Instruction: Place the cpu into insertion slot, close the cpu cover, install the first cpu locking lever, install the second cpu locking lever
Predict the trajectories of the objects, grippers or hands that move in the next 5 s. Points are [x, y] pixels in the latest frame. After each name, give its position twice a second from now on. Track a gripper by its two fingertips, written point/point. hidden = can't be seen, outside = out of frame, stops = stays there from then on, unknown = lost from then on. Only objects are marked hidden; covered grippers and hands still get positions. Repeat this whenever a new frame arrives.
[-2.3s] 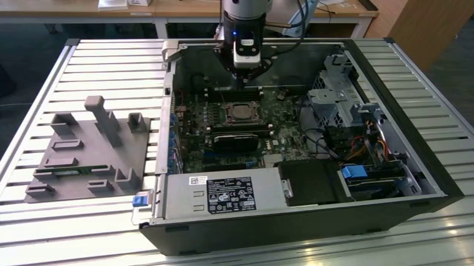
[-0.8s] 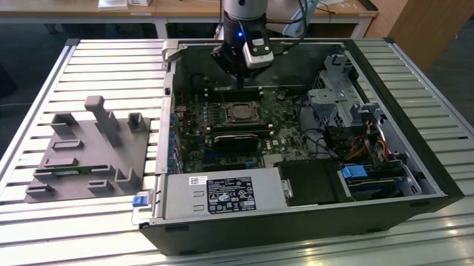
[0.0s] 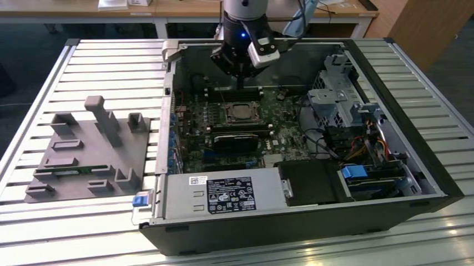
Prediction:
gripper: [240, 92]/[240, 92] [240, 92]/[240, 92] [240, 92]/[239, 92] [239, 93]/[239, 93] [237, 93]/[237, 93] [231, 93]/[231, 93] [228, 94]/[228, 94] [223, 95]/[223, 95] [219, 95]/[219, 95] stops

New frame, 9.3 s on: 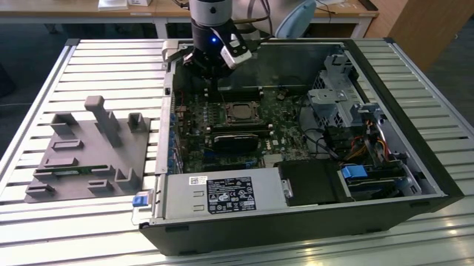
metal cpu locking lever: [223, 98] [223, 97] [225, 97] [229, 97] [234, 97] [238, 97] stops
gripper: [215, 93]/[214, 93] [216, 93]/[216, 93] [219, 93]/[219, 93] [222, 93]/[222, 93] [226, 93]/[226, 93] [229, 93]/[228, 93] [229, 93]/[229, 93] [229, 93]/[229, 93] stops

